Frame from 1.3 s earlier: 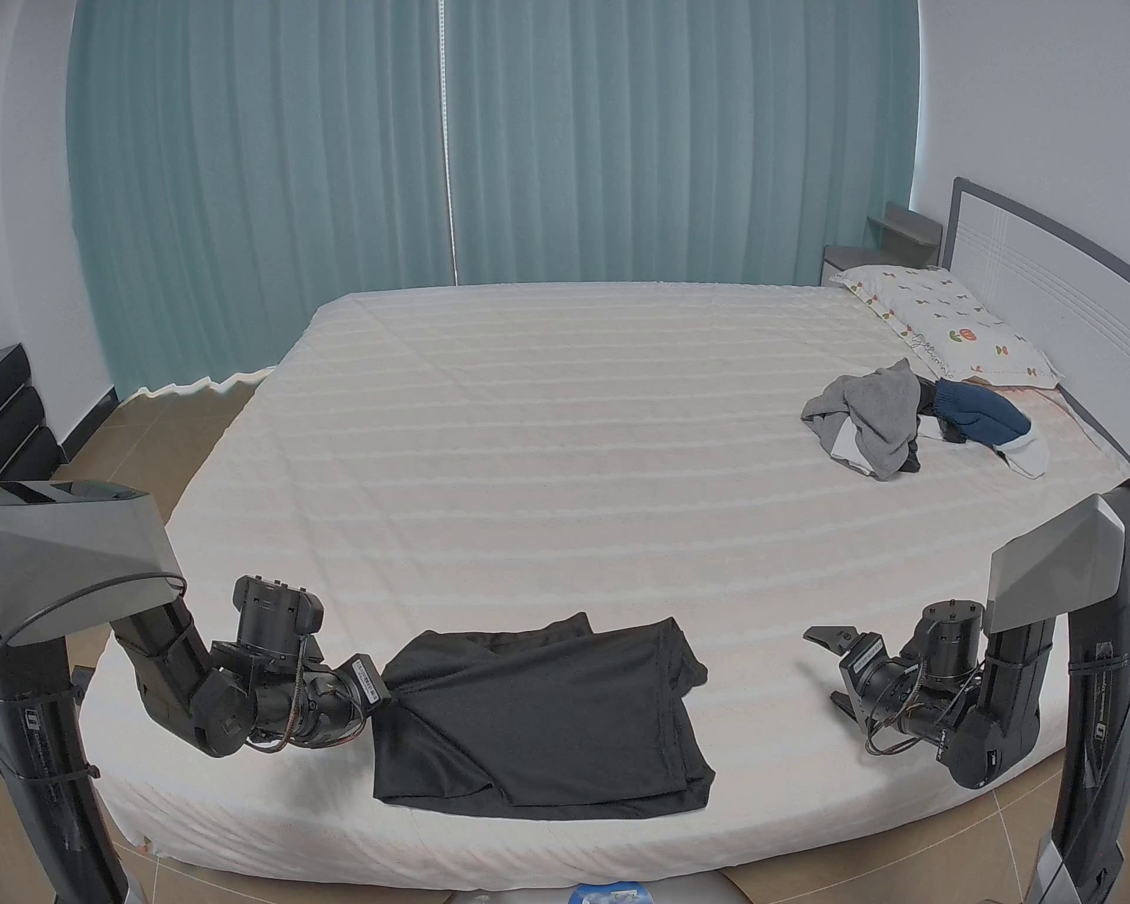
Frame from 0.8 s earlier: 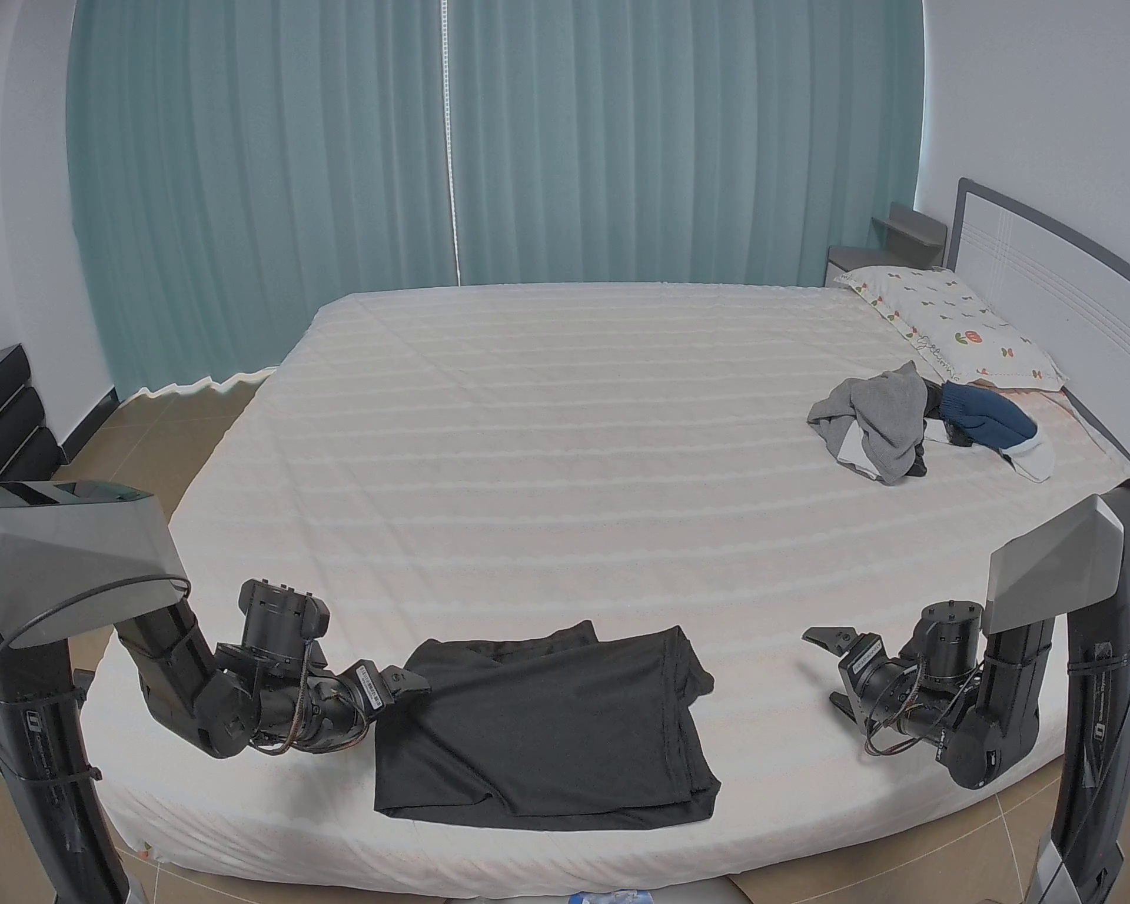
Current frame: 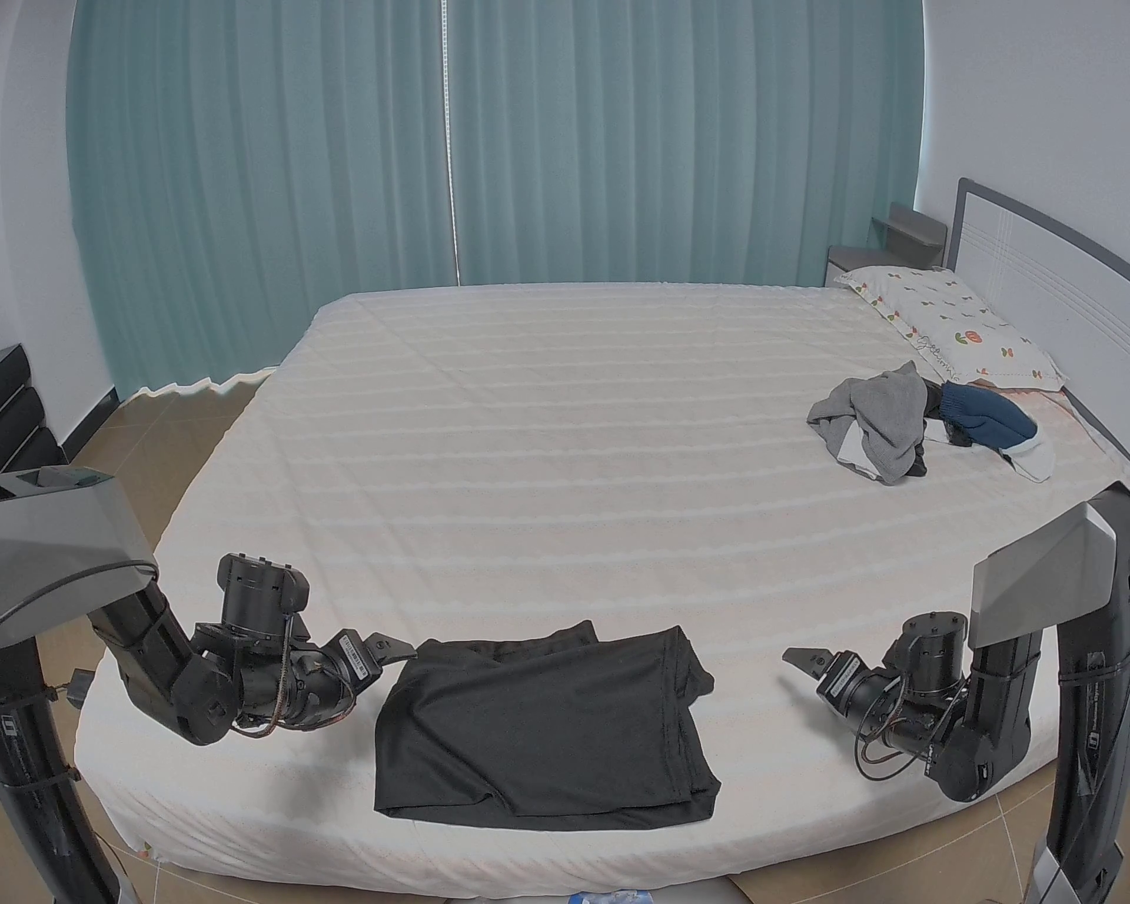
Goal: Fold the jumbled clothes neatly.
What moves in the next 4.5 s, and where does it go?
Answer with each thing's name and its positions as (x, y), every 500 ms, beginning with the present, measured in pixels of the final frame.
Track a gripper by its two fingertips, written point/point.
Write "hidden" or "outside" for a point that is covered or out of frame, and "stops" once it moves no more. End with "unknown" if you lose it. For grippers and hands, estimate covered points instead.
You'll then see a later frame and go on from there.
robot's left gripper: (352, 698)/(410, 651) (296, 642)/(354, 586) (159, 592)/(220, 538) (32, 597)/(85, 568) outside/(2, 665) outside/(7, 703) (39, 744)/(109, 775) (55, 753)/(134, 796) (55, 753)/(134, 797) unknown
robot's right gripper: (790, 649)/(834, 692) (822, 621)/(880, 651) (935, 561)/(998, 577) (1046, 622)/(1106, 609) (1082, 740)/outside (1104, 720)/outside (1089, 733)/outside (1072, 748)/outside (1062, 759)/(1122, 719) unknown

